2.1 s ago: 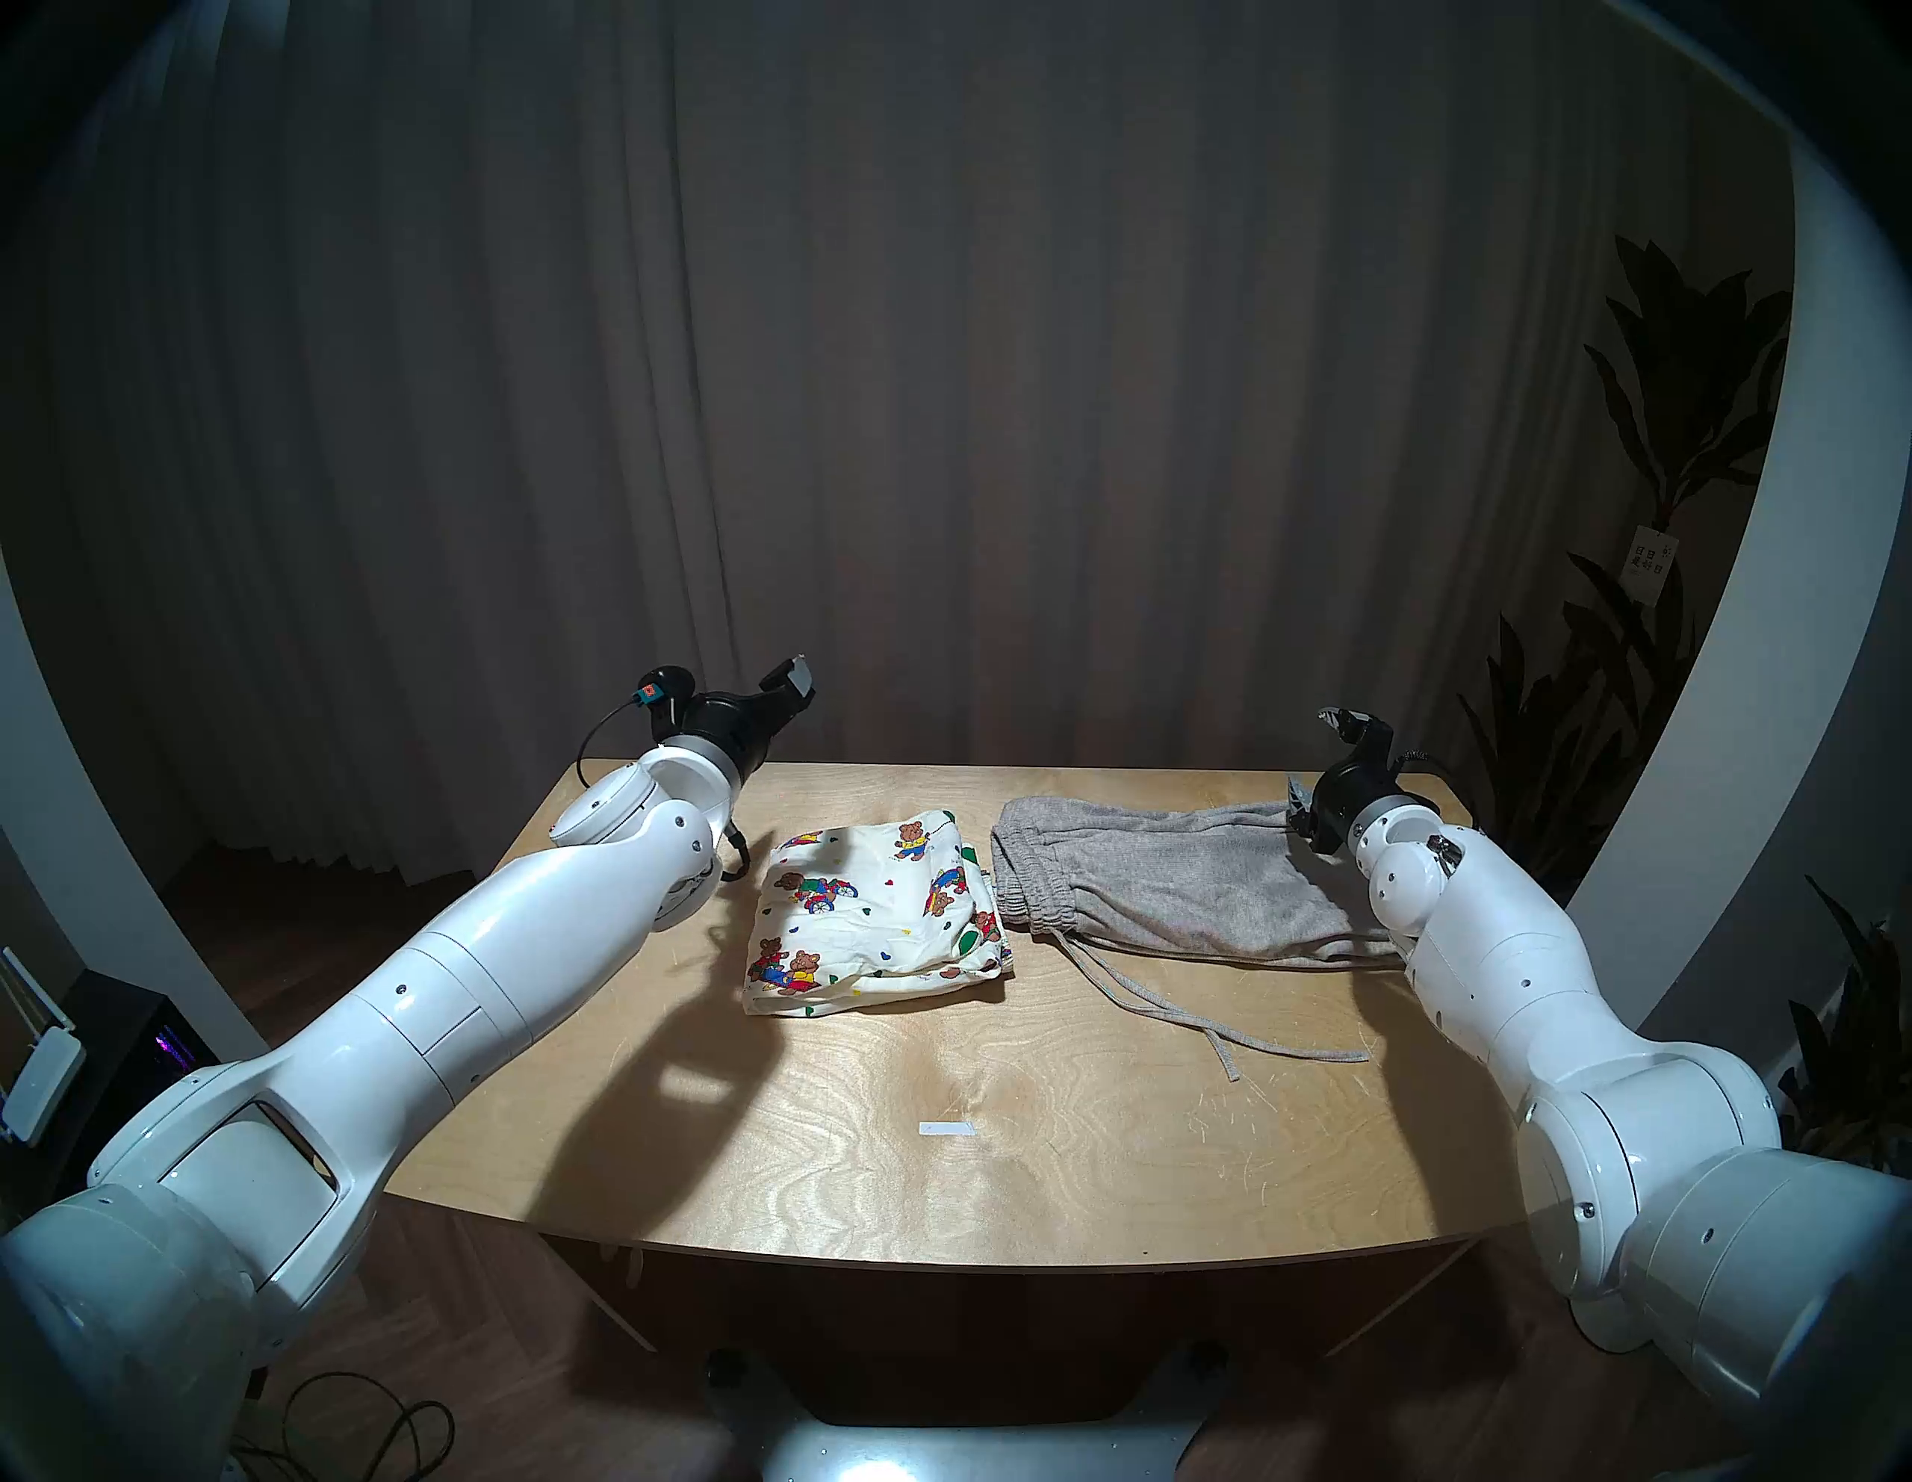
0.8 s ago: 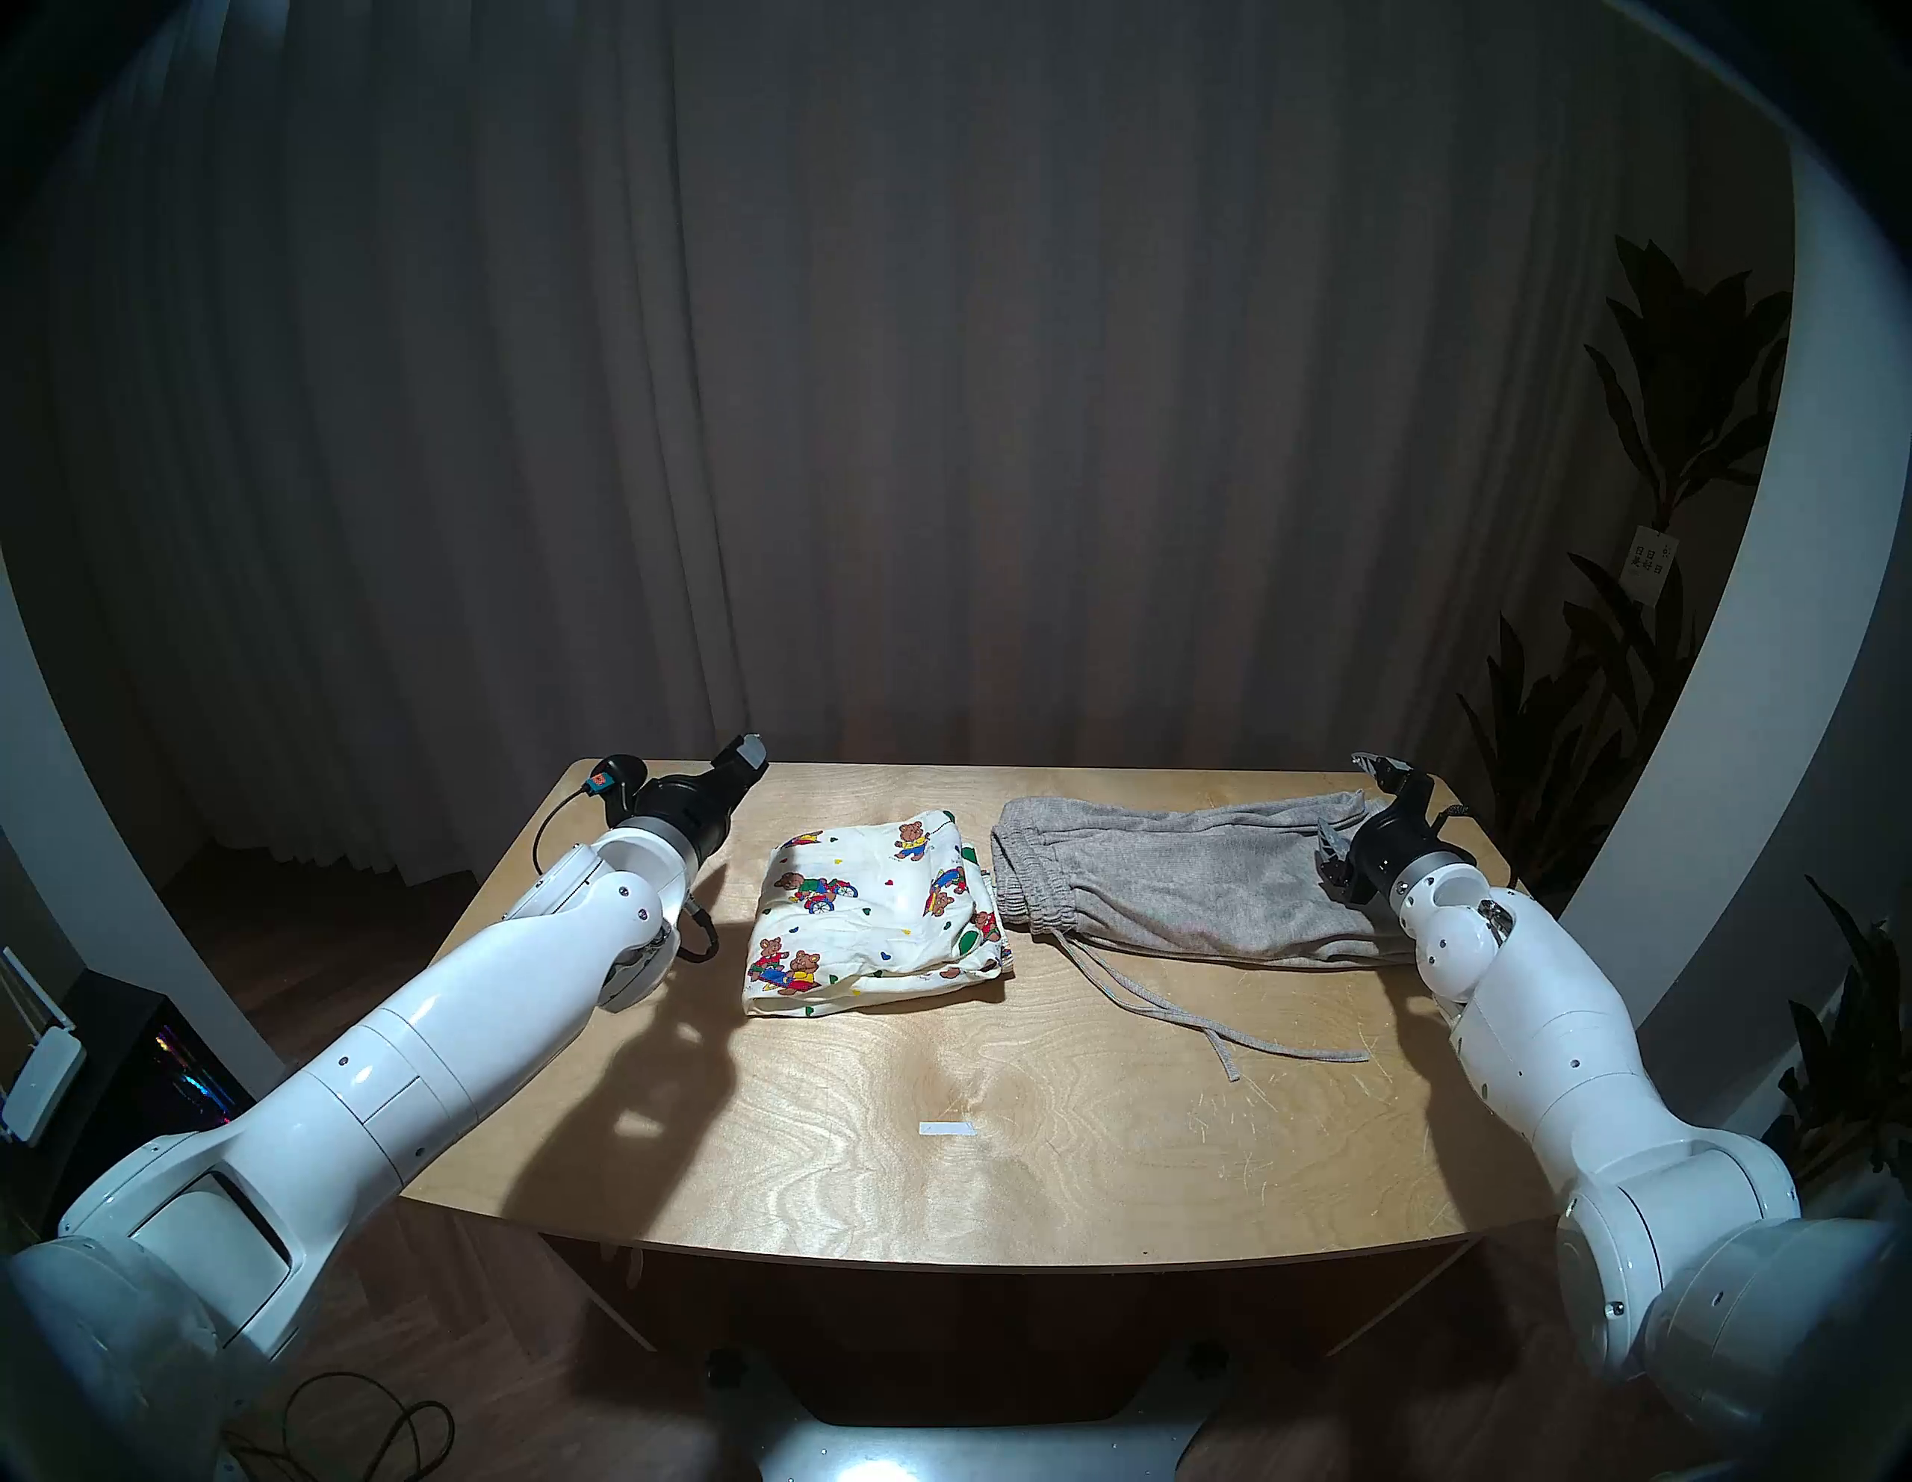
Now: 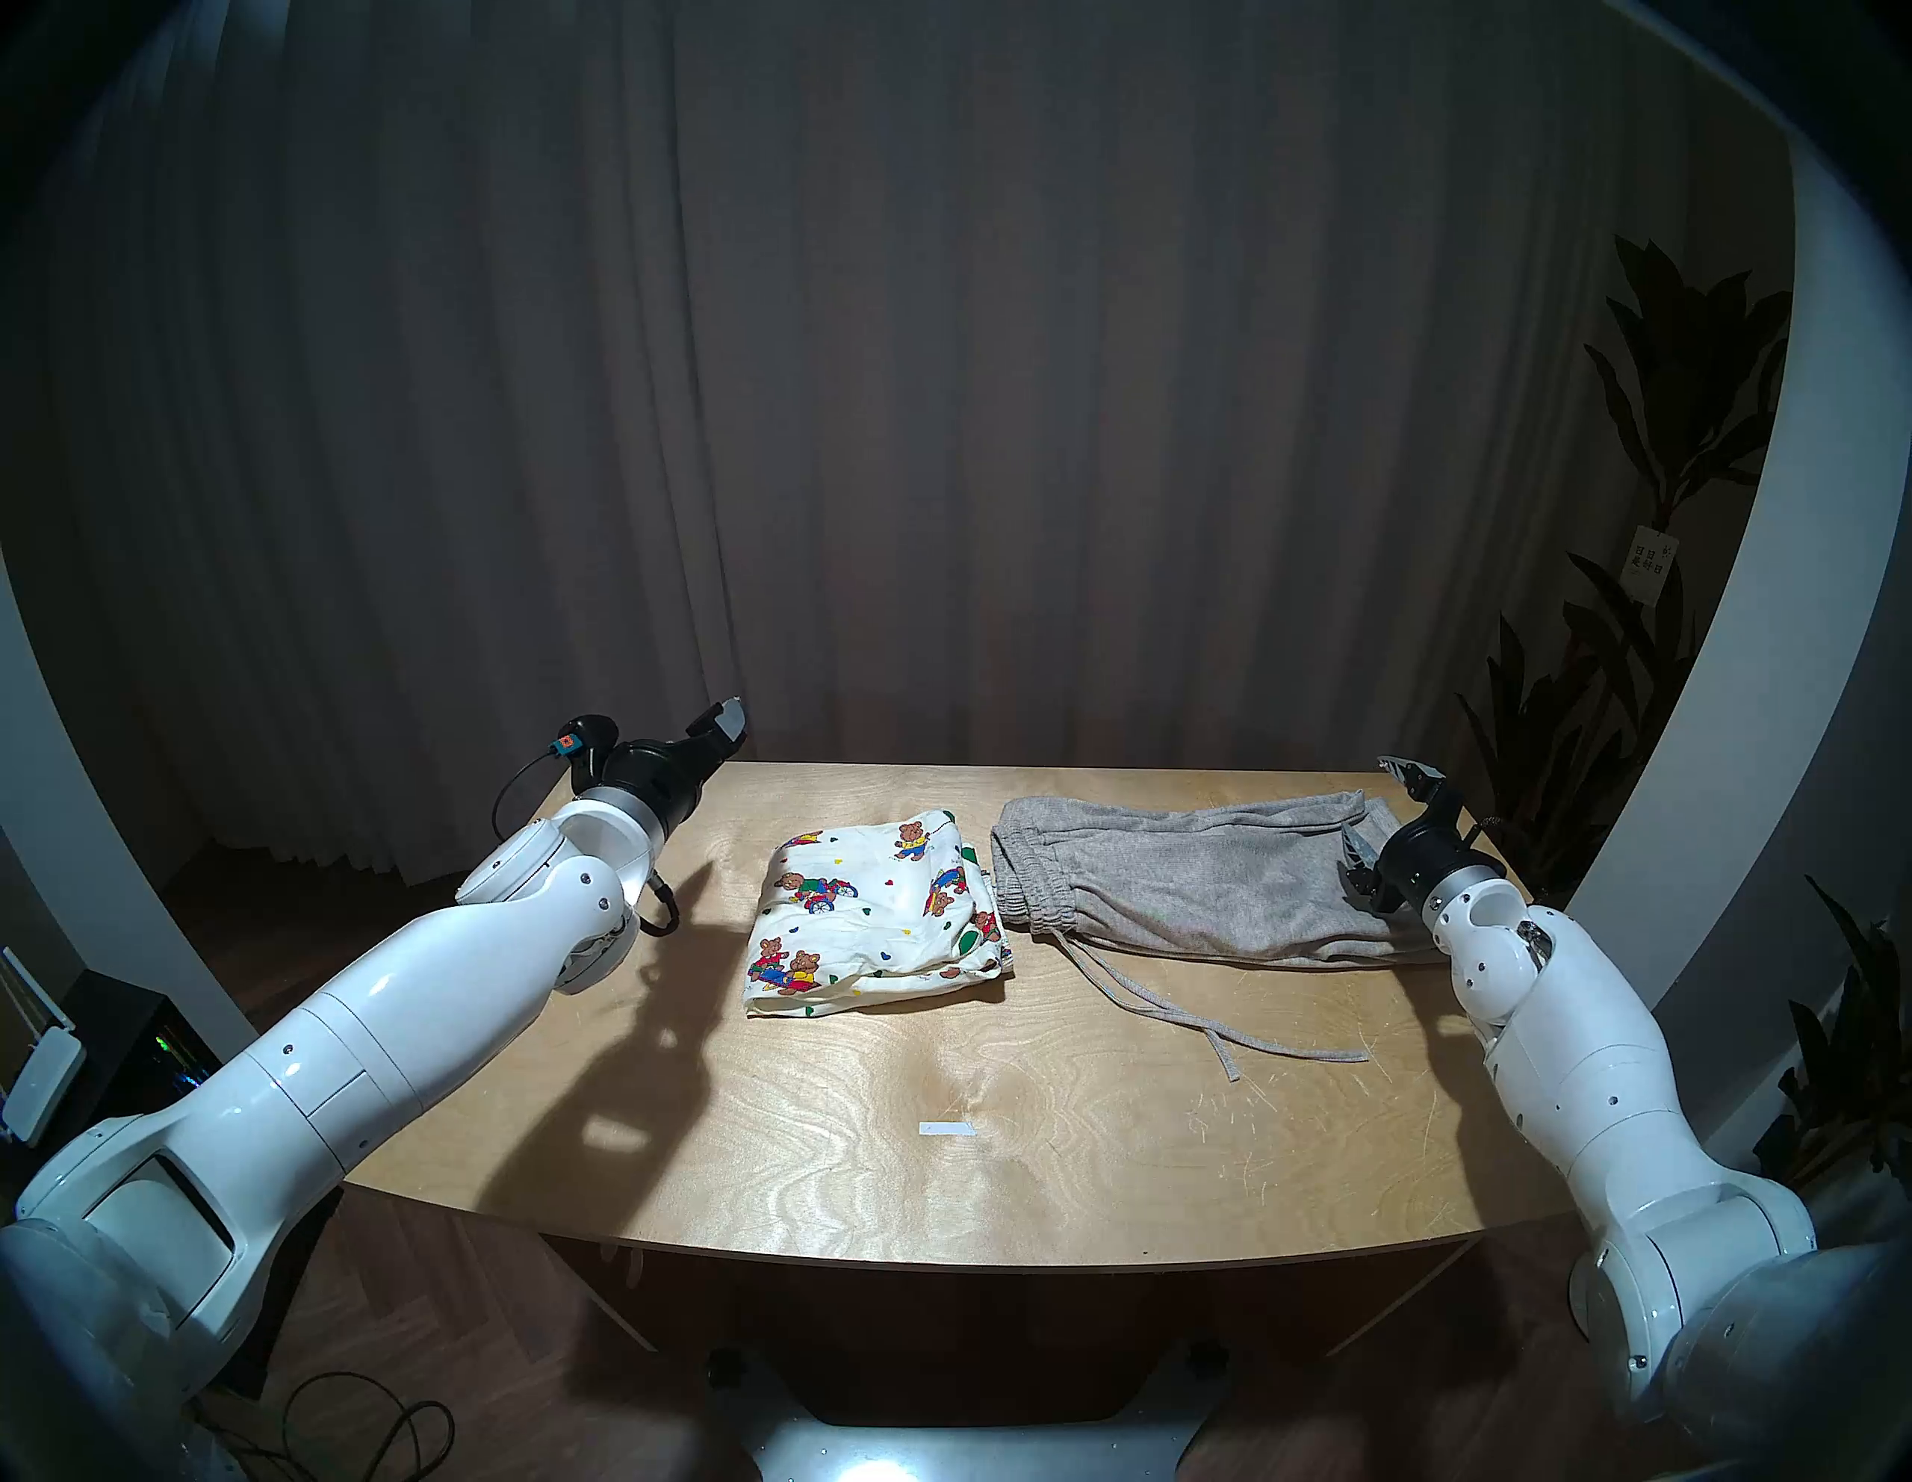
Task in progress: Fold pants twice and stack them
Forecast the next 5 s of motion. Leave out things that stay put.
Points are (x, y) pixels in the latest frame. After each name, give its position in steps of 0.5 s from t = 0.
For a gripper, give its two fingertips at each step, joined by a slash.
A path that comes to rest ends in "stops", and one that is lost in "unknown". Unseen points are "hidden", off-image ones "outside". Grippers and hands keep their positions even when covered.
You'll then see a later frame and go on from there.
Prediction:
robot's left gripper: (677, 740)/(735, 704) (691, 721)/(753, 690) (719, 701)/(786, 681) (728, 668)/(801, 655) (733, 669)/(804, 651) (747, 679)/(810, 647) (756, 720)/(807, 673) (752, 766)/(789, 704) (745, 783)/(777, 714) (752, 811)/(756, 729) (771, 821)/(768, 736)
robot's right gripper: (1345, 818)/(1380, 758) (1363, 812)/(1399, 751) (1376, 823)/(1412, 761) (1386, 828)/(1424, 765) (1401, 830)/(1442, 766) (1412, 840)/(1456, 774) (1443, 860)/(1492, 793) (1487, 882)/(1539, 811) (1520, 918)/(1572, 841) (1491, 959)/(1533, 875) (1455, 972)/(1487, 892)

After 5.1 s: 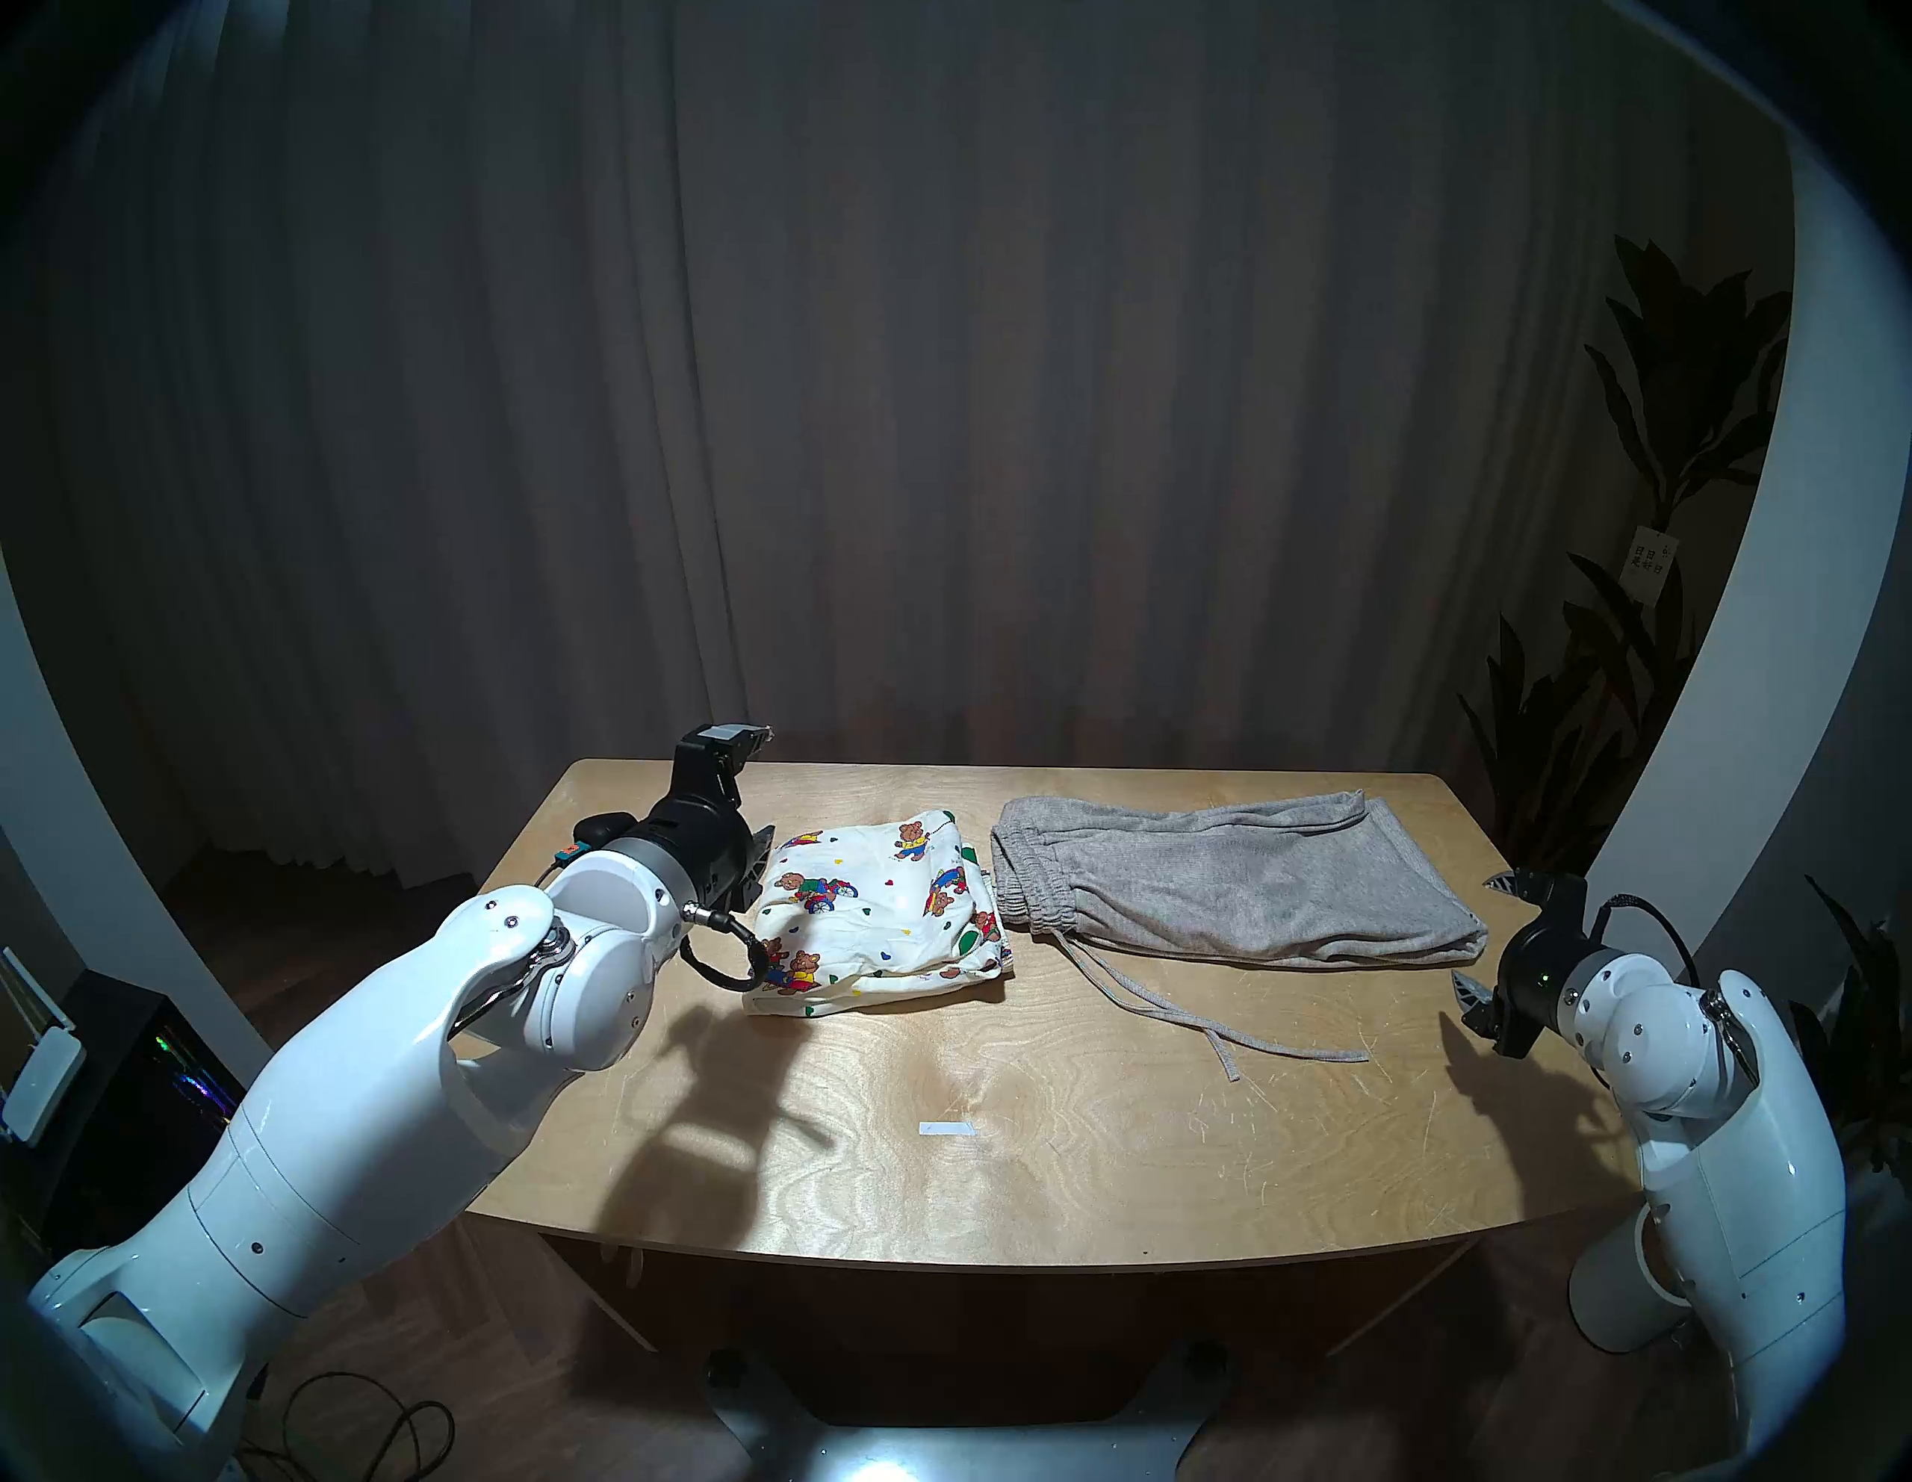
robot's left gripper: (775, 823)/(771, 737) (822, 861)/(819, 774) (871, 877)/(869, 785) (889, 889)/(888, 795) (882, 891)/(880, 795) (858, 891)/(855, 794) (839, 901)/(837, 804) (835, 899)/(833, 802) (837, 899)/(833, 803) (821, 912)/(816, 816) (806, 909)/(799, 813)
robot's right gripper: (1453, 966)/(1483, 886) (1463, 959)/(1484, 881) (1460, 987)/(1476, 913) (1461, 973)/(1470, 901) (1455, 955)/(1456, 885) (1439, 935)/(1438, 868) (1422, 911)/(1417, 851) (1416, 904)/(1411, 858) (1414, 885)/(1413, 881) (1396, 873)/(1396, 868) (1388, 846)/(1387, 842)

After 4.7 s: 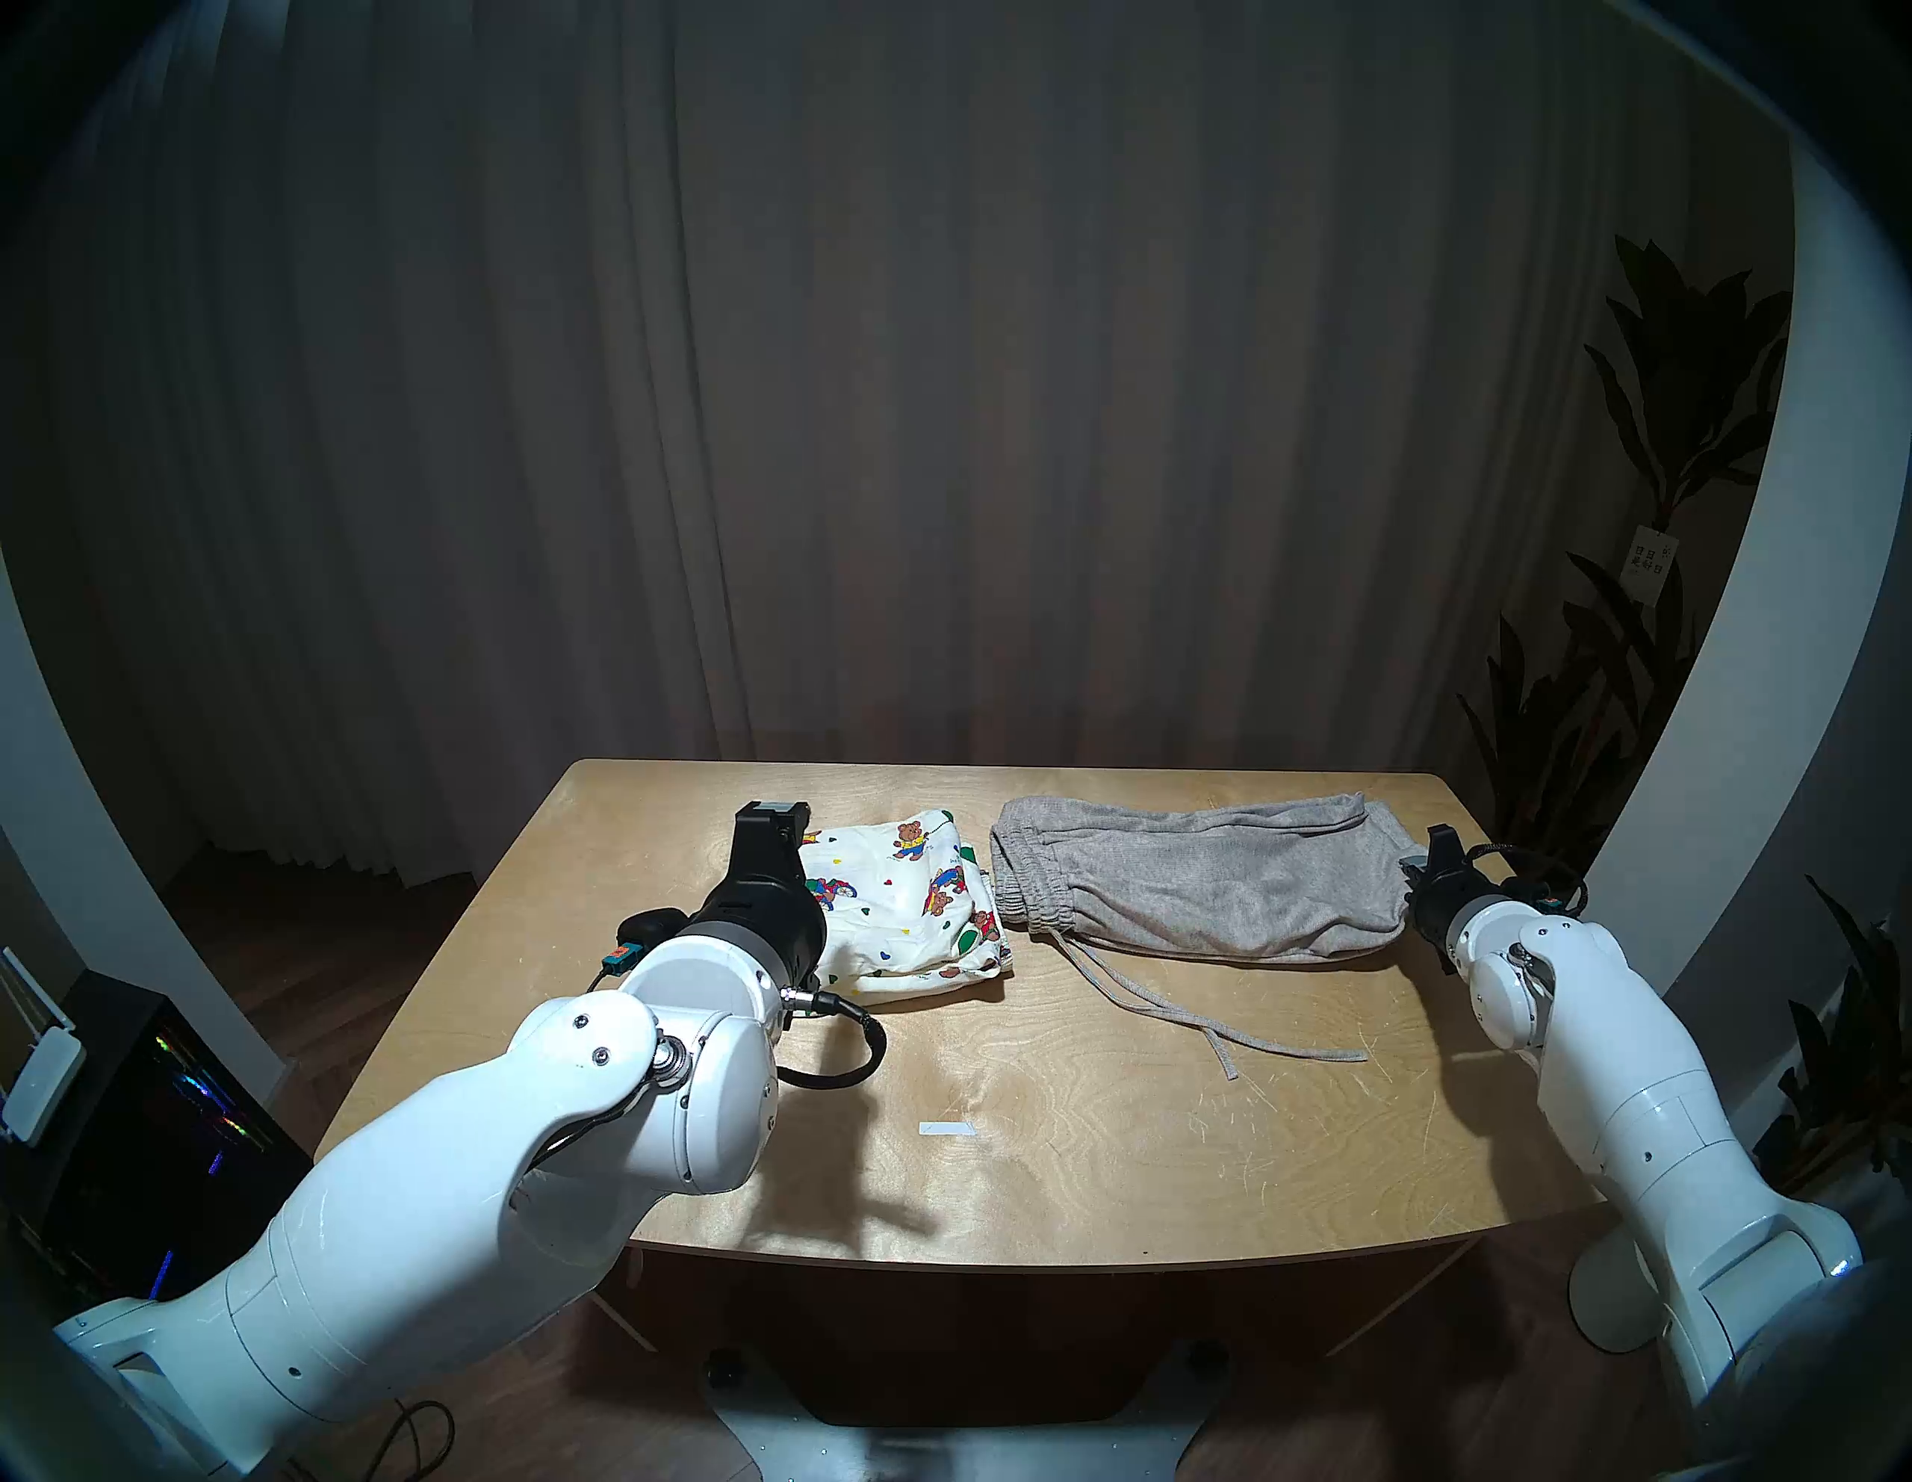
gray drawstring pants: (1213, 878) (1201, 875) (1183, 872) (1165, 869) (1150, 864) (1138, 860) (1126, 859) (1114, 858) (1104, 862) stops
robot's left gripper: (814, 912)/(809, 817) (798, 914)/(791, 818) (776, 929)/(766, 833) (759, 941)/(746, 844) (753, 941)/(737, 844) (753, 944)/(733, 846) (755, 964)/(733, 866) (748, 987)/(726, 889) (731, 1004)/(706, 908) (716, 1017)/(688, 922) (720, 1020)/(691, 926)
robot's right gripper: (1401, 862)/(1400, 857) (1371, 835)/(1370, 831) (1323, 811)/(1322, 807) (1267, 787)/(1266, 783) (1213, 778)/(1212, 774) (1179, 770)/(1177, 767) (1128, 769)/(1126, 765) (1079, 773)/(1076, 770) (1036, 790)/(1032, 787) (1030, 875)/(1027, 873) (1033, 892)/(999, 881)

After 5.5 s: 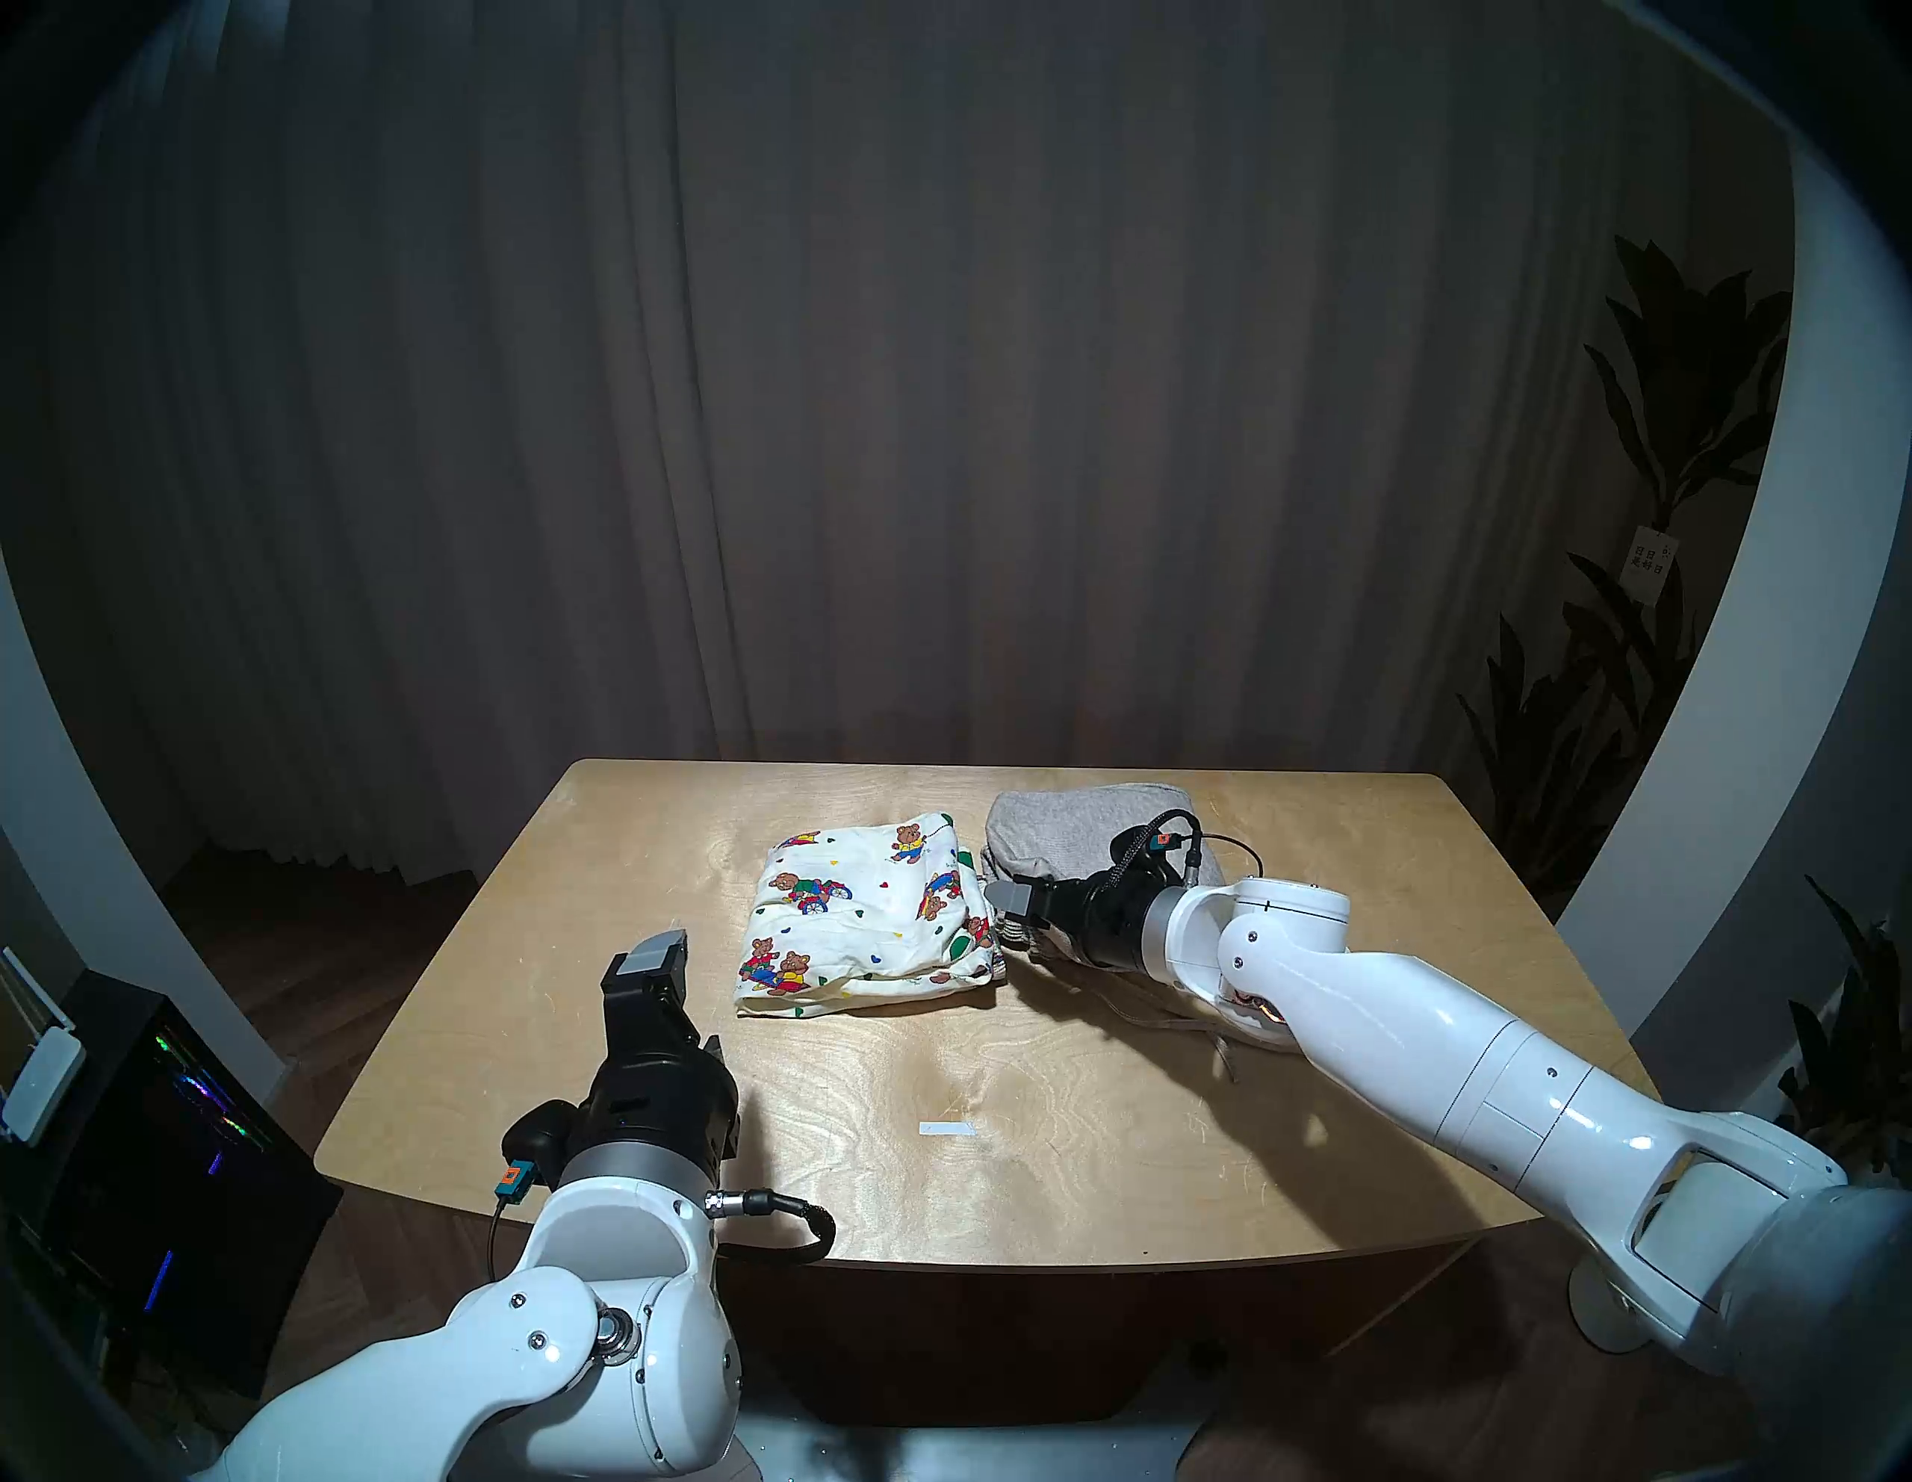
robot's left gripper: (717, 1032)/(688, 939) (713, 1038)/(682, 945) (714, 1041)/(685, 949) (709, 1034)/(692, 944) (710, 1015)/(700, 927) (767, 1020)/(764, 931) (805, 1026)/(809, 937) (795, 1017)/(803, 928) (782, 1030)/(793, 944) (775, 1036)/(785, 951) (771, 1018)/(782, 935)
robot's right gripper: (1037, 904)/(983, 891) (1008, 899)/(956, 893) (989, 906)/(938, 899) (985, 900)/(948, 865) (996, 905)/(978, 836) (1074, 926)/(1071, 839) (1131, 983)/(1137, 885) (1065, 1050)/(1062, 953) (1008, 1052)/(999, 962) (984, 1041)/(973, 954) (954, 1017)/(941, 935)

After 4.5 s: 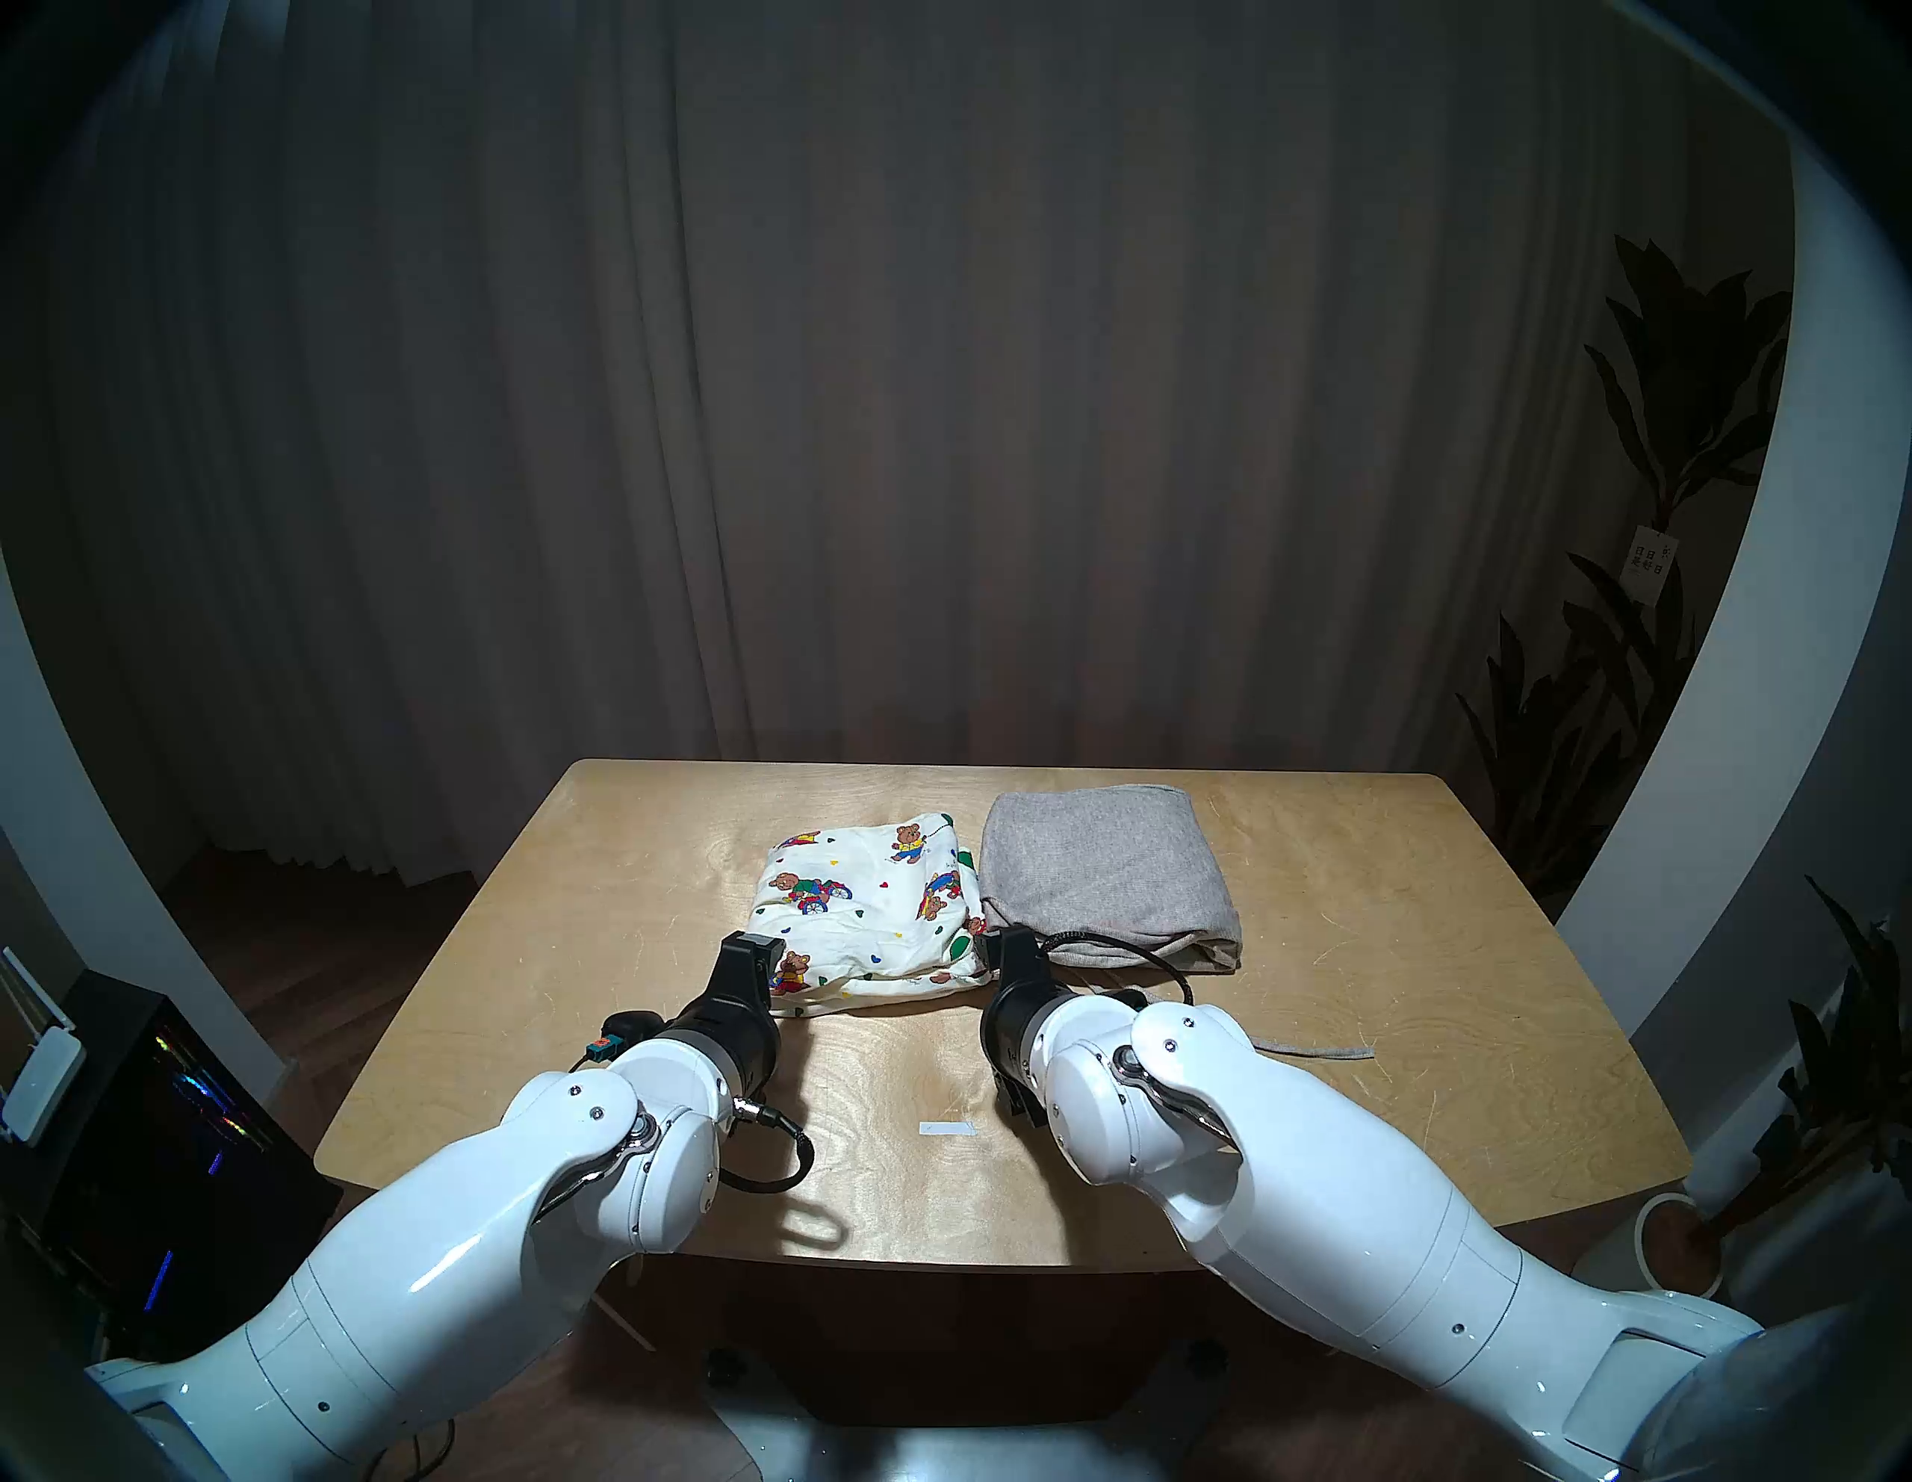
robot's left gripper: (775, 1036)/(785, 951) (771, 1018)/(782, 935) (772, 999)/(785, 919) (777, 992)/(792, 915) (781, 992)/(796, 915) (789, 989)/(803, 913) (794, 988)/(809, 912) (803, 992)/(818, 915) (801, 983)/(815, 911) (799, 966)/(804, 936) (801, 947)/(801, 945)
robot's right gripper: (984, 1041)/(973, 954) (954, 1017)/(941, 935) (934, 997)/(921, 918) (933, 997)/(919, 919) (937, 996)/(920, 923) (940, 980)/(923, 921) (957, 980)/(938, 925) (959, 977)/(938, 922) (951, 960)/(933, 904) (946, 951)/(927, 896) (939, 933)/(934, 916)

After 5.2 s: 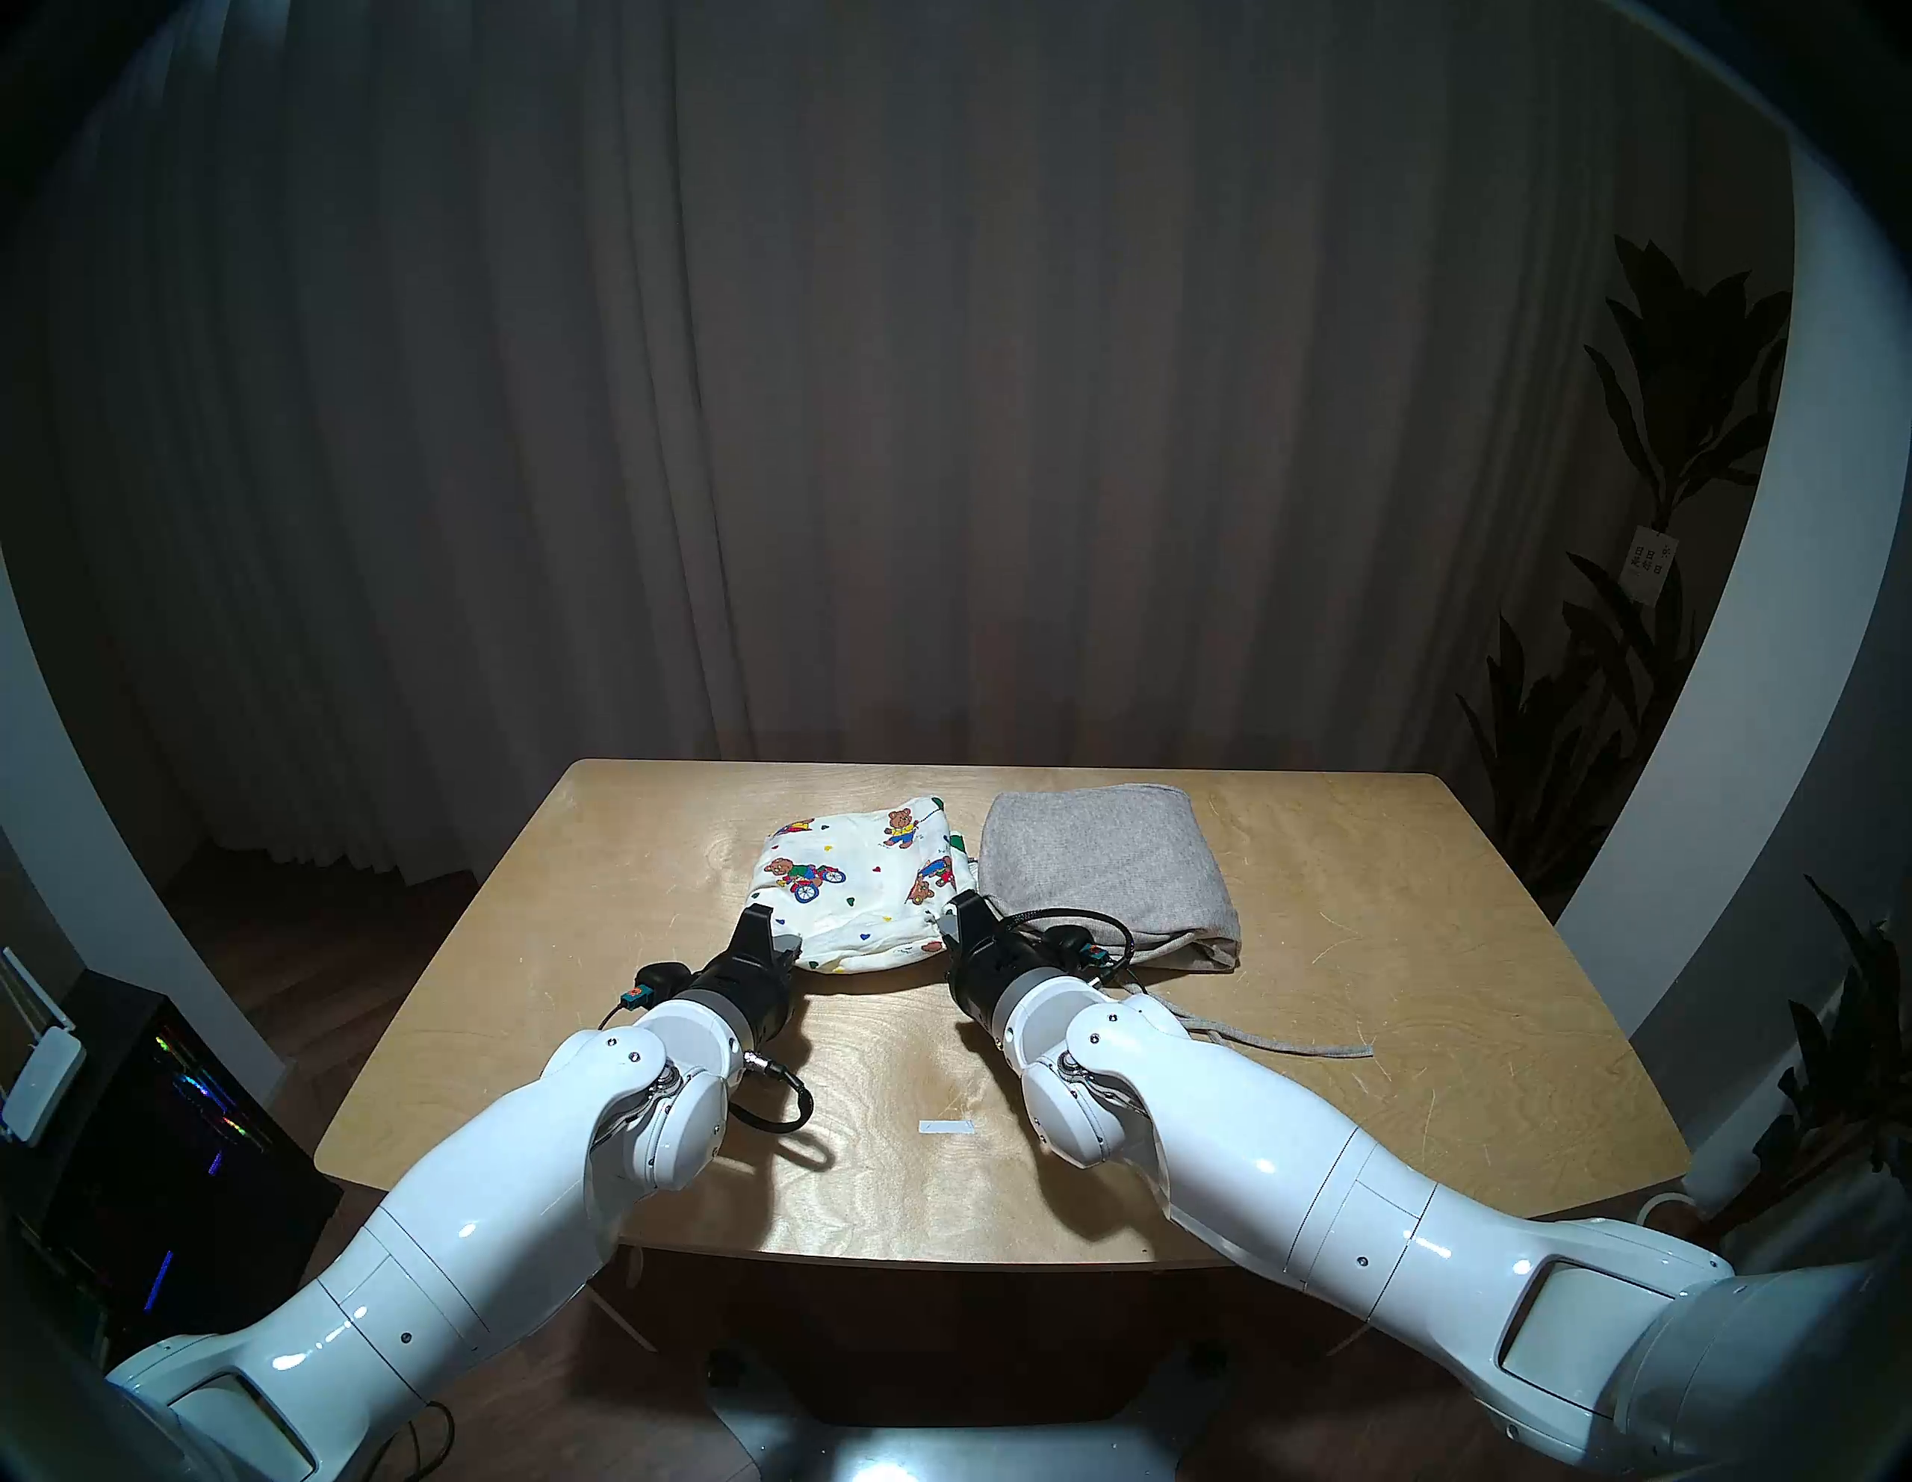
white cartoon-print pants: (863, 887) (864, 877) (866, 866) (866, 853) (867, 828) (871, 783) (884, 745) (924, 728) (979, 723) (1032, 731) (1070, 747)
robot's left gripper: (799, 946)/(800, 943) (805, 914)/(805, 912) (799, 873)/(799, 871) (796, 832)/(796, 830) (789, 792)/(789, 790) (796, 741)/(796, 738) (811, 706)/(811, 704) (860, 688)/(861, 686) (917, 679)/(918, 677) (978, 685)/(979, 683) (1018, 701)/(1019, 699)
robot's right gripper: (937, 925)/(937, 923) (944, 921)/(944, 919) (935, 887)/(934, 884) (942, 823)/(942, 821) (934, 785)/(934, 783) (941, 739)/(941, 737) (954, 698)/(954, 695) (1001, 680)/(1001, 677) (1054, 669)/(1054, 666) (1113, 682)/(1114, 680) (1148, 726)/(1149, 724)

